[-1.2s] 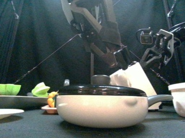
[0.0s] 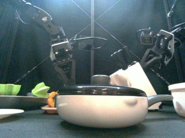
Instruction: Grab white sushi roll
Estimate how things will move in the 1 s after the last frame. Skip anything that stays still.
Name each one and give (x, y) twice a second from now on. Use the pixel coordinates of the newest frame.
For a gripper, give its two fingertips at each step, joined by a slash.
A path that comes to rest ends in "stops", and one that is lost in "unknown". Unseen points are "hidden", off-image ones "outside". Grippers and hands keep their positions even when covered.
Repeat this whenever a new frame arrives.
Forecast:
left gripper: (69, 92)/(73, 92) (67, 96)/(72, 97) (68, 96)/(72, 97)

